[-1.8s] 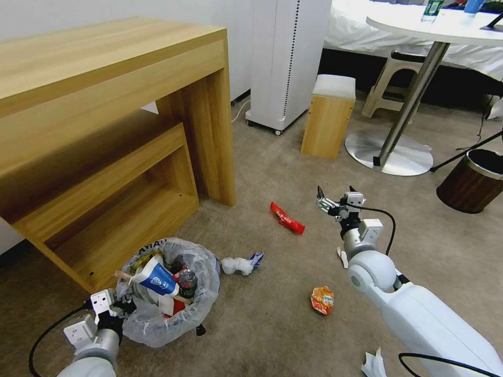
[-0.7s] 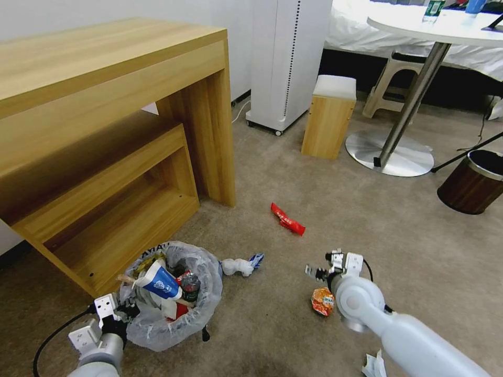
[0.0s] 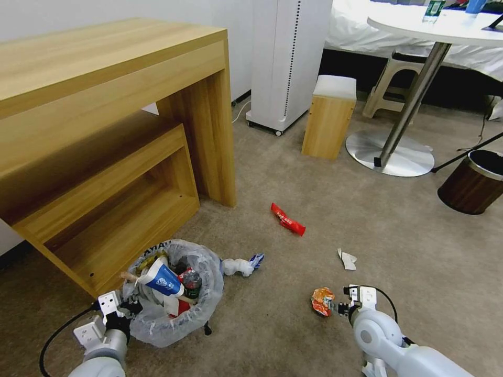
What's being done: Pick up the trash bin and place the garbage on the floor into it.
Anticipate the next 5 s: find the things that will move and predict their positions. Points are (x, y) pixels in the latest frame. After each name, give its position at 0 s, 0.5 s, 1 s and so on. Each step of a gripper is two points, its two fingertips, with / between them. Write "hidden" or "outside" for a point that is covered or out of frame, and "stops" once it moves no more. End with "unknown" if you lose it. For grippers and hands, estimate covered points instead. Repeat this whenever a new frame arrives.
trash bin with plastic liner: (173, 291) (172, 290) (174, 286) (174, 286) (176, 284) (178, 283) (178, 283) (179, 283) stops
robot's left gripper: (135, 288)/(135, 288) (135, 288)/(135, 287) (137, 284)/(137, 284) (137, 285)/(137, 285) (141, 286)/(141, 285) (142, 285)/(142, 285) (143, 284)/(143, 284) (145, 285)/(145, 285) (146, 285)/(147, 285) stops
robot's right gripper: (362, 307)/(332, 302) (354, 297)/(327, 299) (364, 284)/(341, 292) (345, 276)/(330, 290) (349, 279)/(336, 293) (337, 278)/(326, 292) (330, 285)/(319, 299) (332, 286)/(316, 295) (322, 288)/(305, 294) (320, 297)/(303, 302) (324, 299)/(310, 302)

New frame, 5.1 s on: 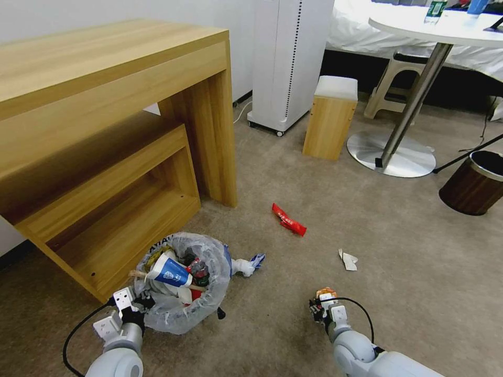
orange snack wrapper: (326, 301) (328, 300) (329, 299) (331, 298) (320, 272) (290, 285) (283, 290) stops
robot's right gripper: (325, 300)/(311, 302) (325, 301)/(314, 303) (325, 300)/(317, 302) (323, 303)/(323, 303) (322, 276)/(322, 276) (284, 222)/(284, 222) (286, 233)/(286, 233) (296, 243)/(287, 246) (312, 270)/(289, 277) (306, 276)/(283, 283) (291, 278)/(272, 286)

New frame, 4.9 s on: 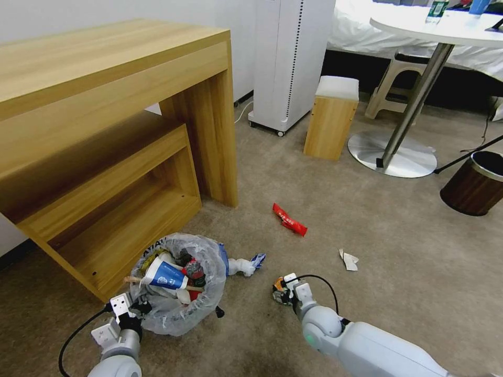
trash bin with plastic liner: (179, 284) (179, 284) (181, 284) (182, 284) (181, 286) (181, 287) (183, 295) (184, 293) (185, 296) (186, 291) (184, 289)
orange snack wrapper: (283, 290) (283, 290) (286, 288) (292, 287) (281, 253) (271, 219) (228, 210) (233, 211) (230, 214) (198, 233) (199, 262)
robot's left gripper: (146, 293)/(146, 293) (146, 295)/(147, 295) (148, 297)/(148, 297) (149, 297)/(150, 297) (150, 297)/(150, 296) (148, 298)/(148, 298) (146, 294)/(146, 294) (145, 289)/(145, 289) (146, 282)/(146, 282) (149, 273)/(149, 273) (150, 270)/(151, 270)
robot's right gripper: (294, 278)/(274, 286) (285, 283)/(269, 291) (289, 289)/(276, 295) (290, 287)/(287, 289) (300, 285)/(297, 286) (267, 220)/(264, 221) (231, 215)/(229, 217) (236, 215)/(233, 217) (231, 219)/(229, 221) (202, 240)/(200, 242) (200, 264)/(198, 266)

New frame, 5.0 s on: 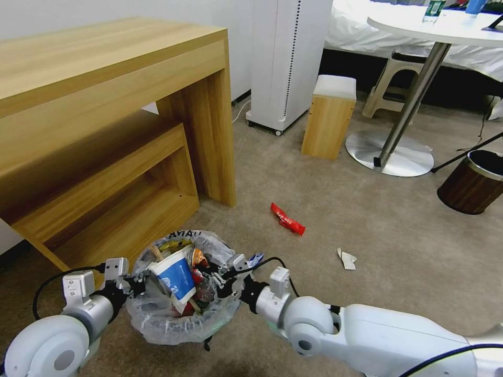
orange snack wrapper: (199, 262) (200, 267) (204, 269) (206, 269) (204, 268) (201, 268) (193, 274) (193, 276) (197, 276) stops
robot's left gripper: (150, 270)/(151, 270) (150, 271)/(150, 271) (151, 273)/(151, 273) (152, 275)/(152, 275) (150, 276)/(150, 276) (148, 277)/(148, 277) (140, 285)/(140, 285) (141, 286)/(141, 286) (146, 288)/(146, 288) stops
robot's right gripper: (200, 264)/(198, 266) (202, 262)/(192, 270) (208, 238)/(179, 257) (210, 214)/(179, 227) (249, 195)/(220, 199) (290, 213)/(262, 210) (293, 216)/(265, 215) (298, 244)/(271, 246) (286, 245)/(266, 260) (266, 240)/(251, 260) (248, 250)/(236, 270)

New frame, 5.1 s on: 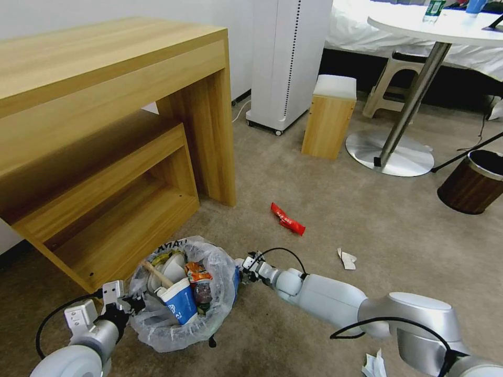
white and blue plastic wrapper: (243, 265) (243, 265) (244, 263) (249, 251) (230, 229) (182, 238) (169, 268) (177, 268) (177, 269) (175, 282) (172, 294)
robot's right gripper: (249, 253)/(237, 273) (252, 260)/(243, 276) (246, 269)/(244, 273) (255, 260)/(255, 260) (246, 226)/(246, 226) (185, 247)/(185, 247) (180, 269)/(180, 270) (192, 272)/(191, 273) (199, 265)/(184, 281) (202, 259)/(175, 285) (199, 258)/(172, 283)

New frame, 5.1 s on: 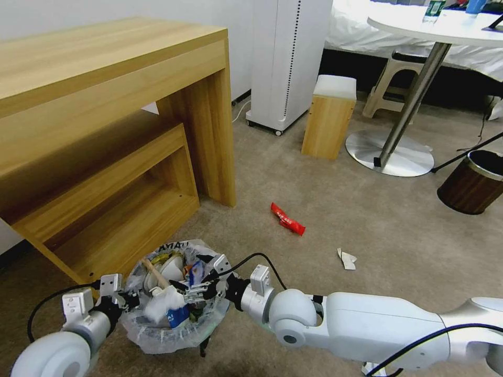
trash bin with plastic liner: (177, 297) (178, 306) (178, 307) (179, 305) (183, 304) (185, 304) (181, 308) (180, 313) (179, 316) stops
orange snack wrapper: (191, 273) (199, 286) (199, 286) (199, 284) (203, 283) (204, 283) (201, 287) (200, 291) (200, 294) stops
white and blue plastic wrapper: (171, 297) (172, 313) (174, 312) (175, 310) (180, 311) (183, 312) (180, 317) (178, 323) stops
robot's left gripper: (141, 284)/(142, 284) (144, 289)/(144, 289) (145, 290)/(145, 290) (145, 287)/(145, 287) (149, 286)/(149, 286) (151, 289)/(151, 289) (145, 289)/(145, 289) (145, 296)/(145, 296) (143, 298)/(143, 298) stops
robot's right gripper: (199, 256)/(173, 281) (204, 246)/(176, 269) (208, 229)/(180, 249) (288, 181)/(258, 186) (367, 187)/(334, 187) (393, 209)/(359, 205) (393, 219)/(359, 213) (400, 224)/(365, 218) (397, 228)/(363, 222) (374, 252)/(343, 244) (339, 305)/(310, 294)

